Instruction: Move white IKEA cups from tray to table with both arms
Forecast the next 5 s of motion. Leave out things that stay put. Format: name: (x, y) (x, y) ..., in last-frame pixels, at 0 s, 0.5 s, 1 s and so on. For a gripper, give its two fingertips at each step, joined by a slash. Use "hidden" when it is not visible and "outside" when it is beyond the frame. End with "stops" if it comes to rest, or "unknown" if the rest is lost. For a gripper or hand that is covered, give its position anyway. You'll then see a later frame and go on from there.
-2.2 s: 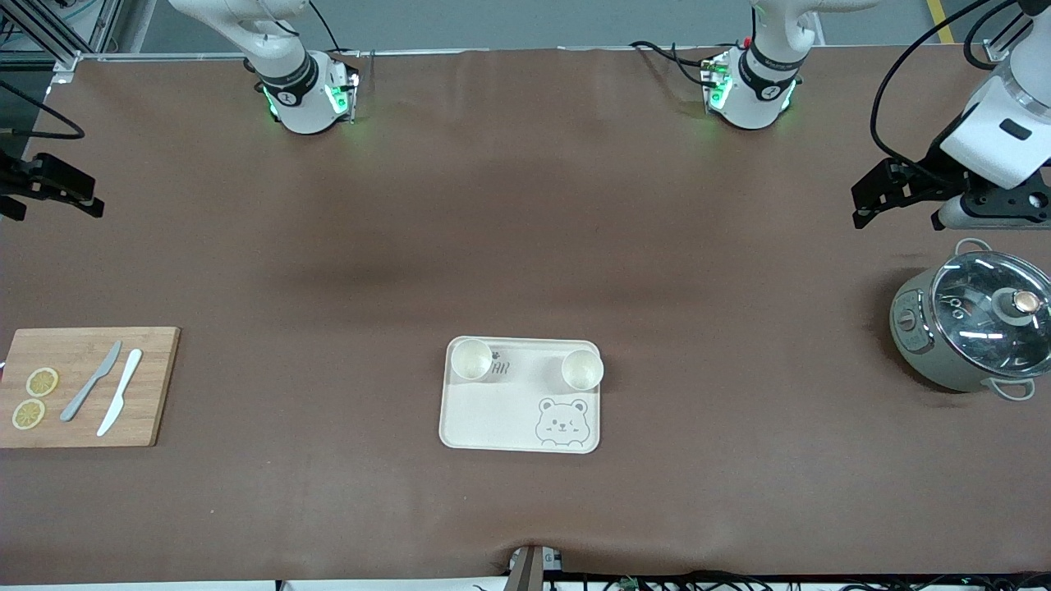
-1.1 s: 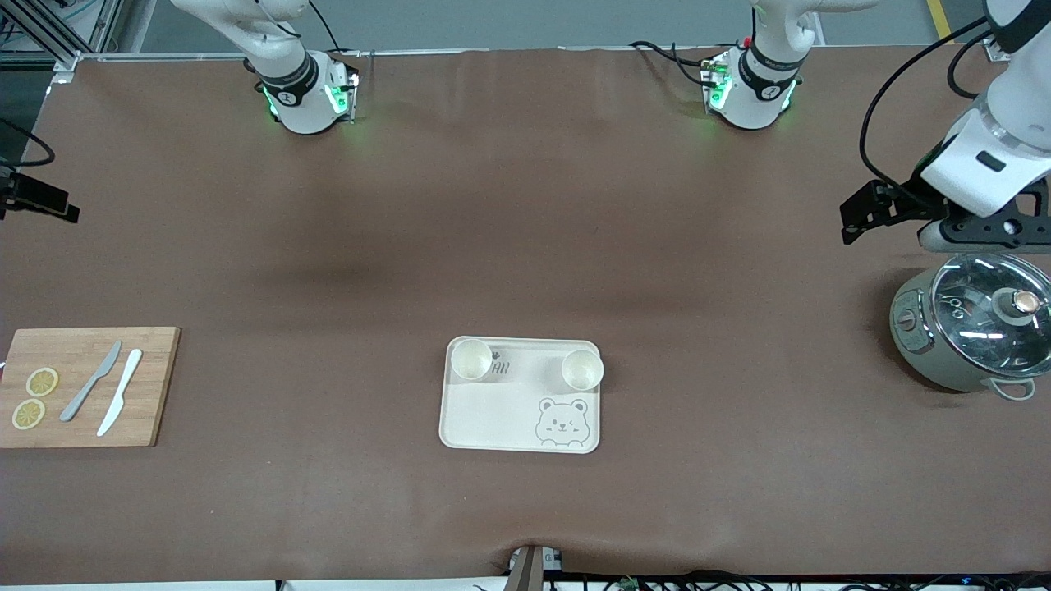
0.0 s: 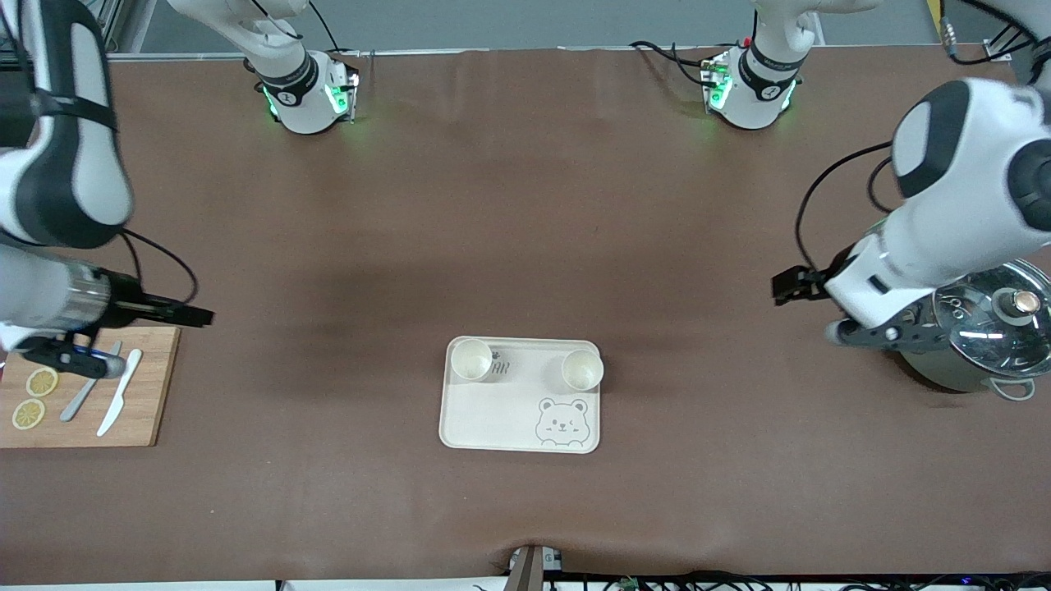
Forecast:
white cup: (473, 360) (473, 360) (473, 360) (473, 360) (475, 360) (446, 360) (363, 349) (274, 326) (232, 304) stops
white cup: (581, 369) (581, 369) (581, 369) (581, 369) (581, 369) (585, 366) (594, 371) (643, 379) (720, 370) (749, 354) (760, 362)
robot's left gripper: (778, 300)/(838, 305) (692, 342)/(746, 346) (660, 356)/(712, 358) (594, 366)/(641, 366) (582, 369)/(624, 369) (592, 365)/(611, 365) (601, 370)/(602, 370) (652, 384)/(653, 384) (752, 367)/(754, 366) (763, 353)/(765, 353) (775, 362)/(777, 361)
robot's right gripper: (160, 305)/(209, 318) (307, 328)/(351, 347) (394, 343)/(433, 362) (432, 349)/(462, 364) (459, 349)/(466, 352) (450, 354)/(451, 355) (342, 346)/(343, 347) (245, 323)/(246, 323) (205, 297)/(206, 297) (208, 295)/(208, 295) (187, 289)/(212, 293)

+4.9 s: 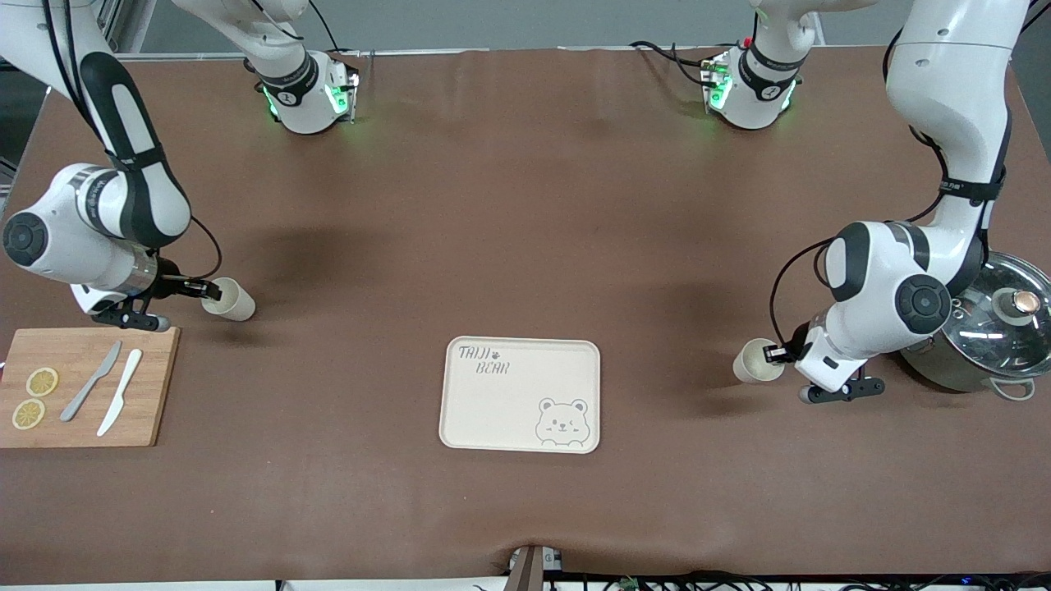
robot's left gripper: (773, 360)/(775, 360) (777, 364)/(781, 364) (780, 377)/(815, 371) (847, 338)/(905, 330) (871, 317)/(935, 308) (856, 282)/(925, 278) (870, 270)/(940, 264) (900, 253)/(970, 244) (888, 212)/(952, 204) (881, 213)/(947, 206) (877, 217)/(945, 210)
robot's right gripper: (198, 292)/(215, 295) (90, 286)/(141, 291) (51, 276)/(117, 275) (20, 230)/(96, 222) outside/(71, 169) (0, 172)/(76, 168) outside/(68, 173) outside/(53, 173) stops

